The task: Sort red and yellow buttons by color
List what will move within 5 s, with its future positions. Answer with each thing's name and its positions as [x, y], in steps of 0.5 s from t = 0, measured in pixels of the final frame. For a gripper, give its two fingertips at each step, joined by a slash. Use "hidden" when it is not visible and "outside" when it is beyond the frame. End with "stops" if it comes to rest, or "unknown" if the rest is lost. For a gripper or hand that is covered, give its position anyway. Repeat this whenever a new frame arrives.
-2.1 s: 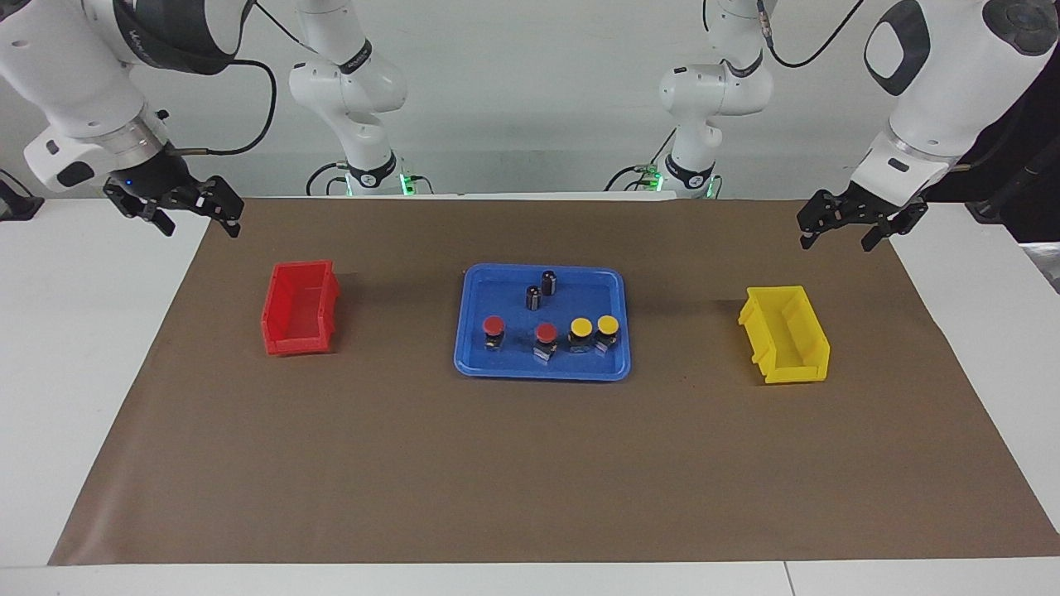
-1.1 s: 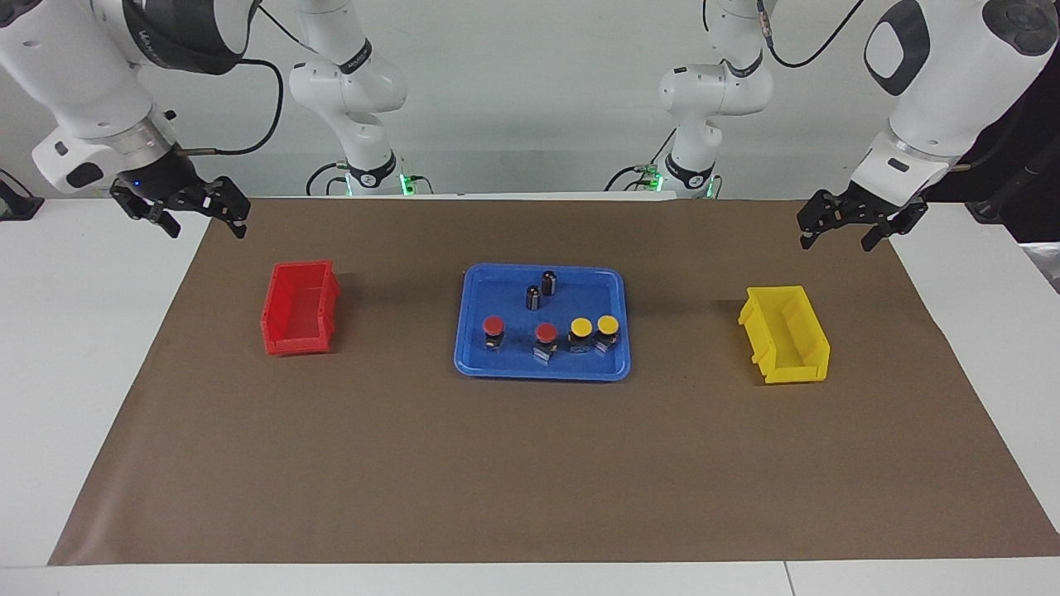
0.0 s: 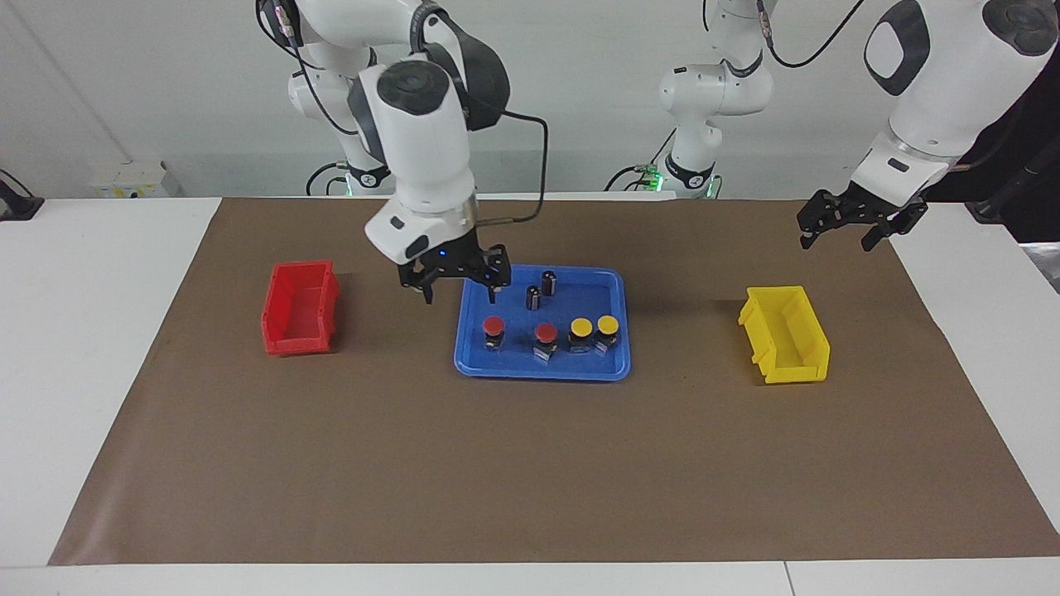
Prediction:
red button: [494, 333] [494, 333] [494, 333] [493, 334] [464, 329] [351, 300] [292, 288] [295, 289] stops
robot's left gripper: [809, 244]/[866, 245] [808, 243]/[865, 245] [807, 244]/[864, 245] [805, 244]/[861, 245] [802, 254]/[858, 254] [640, 301]/[687, 296] [613, 321]/[645, 316] [597, 325]/[628, 320] [596, 325]/[627, 320] [596, 329]/[625, 325] [601, 330]/[620, 327]
robot's right gripper: [427, 299]/[485, 299] [475, 328]/[523, 329] [472, 332]/[513, 333] [477, 332]/[508, 333] [475, 334]/[496, 335] [319, 290]/[343, 288] [280, 287]/[302, 283] [281, 289]/[302, 285] [287, 293]/[307, 289] [290, 292]/[310, 288] [280, 292]/[306, 287]

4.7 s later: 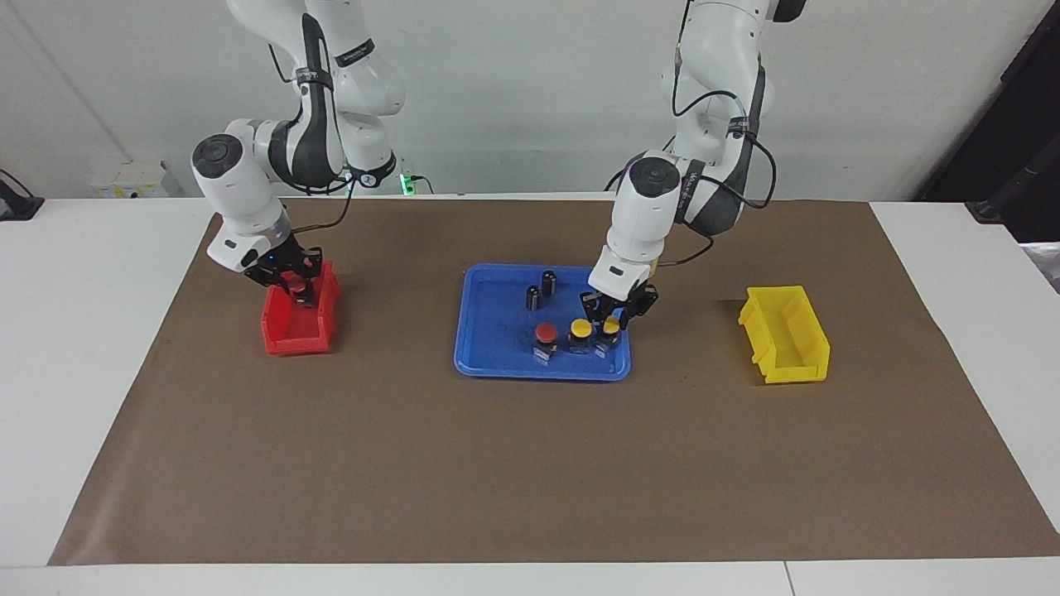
red button: [545, 343] [545, 343] [545, 343] [545, 343] [545, 343] [545, 343] [545, 343] [545, 343] [536, 346] [412, 319] [295, 305]
yellow button: [608, 336] [609, 328] [731, 309] [792, 312] [788, 319] [781, 316] stops
robot's left gripper: [599, 330]/[622, 326] [603, 323]/[622, 320] [726, 289]/[748, 286] [814, 312]/[835, 310] [788, 313]/[807, 312] [776, 315]/[800, 313] [786, 305]/[817, 303] [824, 249]/[877, 246] [813, 243]/[869, 244] [686, 278]/[738, 275] [583, 319]/[630, 320]
robot's right gripper: [289, 292]/[310, 288] [273, 287]/[302, 282] [286, 275]/[326, 266] [490, 298]/[530, 295] [525, 337]/[563, 335] [525, 342]/[560, 340] [532, 335]/[565, 333] [533, 335]/[564, 333] [532, 340]/[553, 339] [408, 310]/[432, 309] [276, 296]/[299, 291]

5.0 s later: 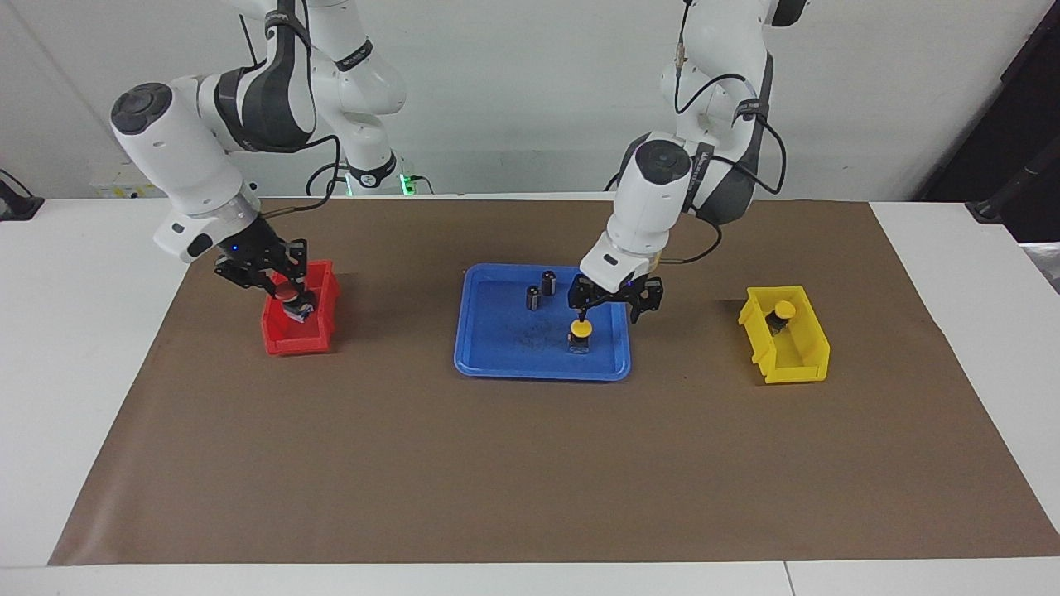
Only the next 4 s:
yellow button: [580, 334] [580, 334] [580, 338] [631, 321] [726, 328] [799, 337] [795, 351] stops
robot's left gripper: [583, 319]/[630, 320] [558, 326]/[602, 327] [570, 334]/[589, 332] [641, 310]/[662, 308] [799, 312]/[820, 311] [798, 329]/[817, 327] [792, 349]/[810, 346] [792, 344]/[820, 340] [807, 287]/[861, 286]
robot's right gripper: [276, 296]/[299, 291] [269, 303]/[291, 298] [279, 310]/[300, 306] [289, 313]/[309, 309] [290, 314]/[310, 310] [284, 315]/[310, 309] [257, 302]/[291, 293] [201, 251]/[260, 244] [165, 234]/[227, 233]

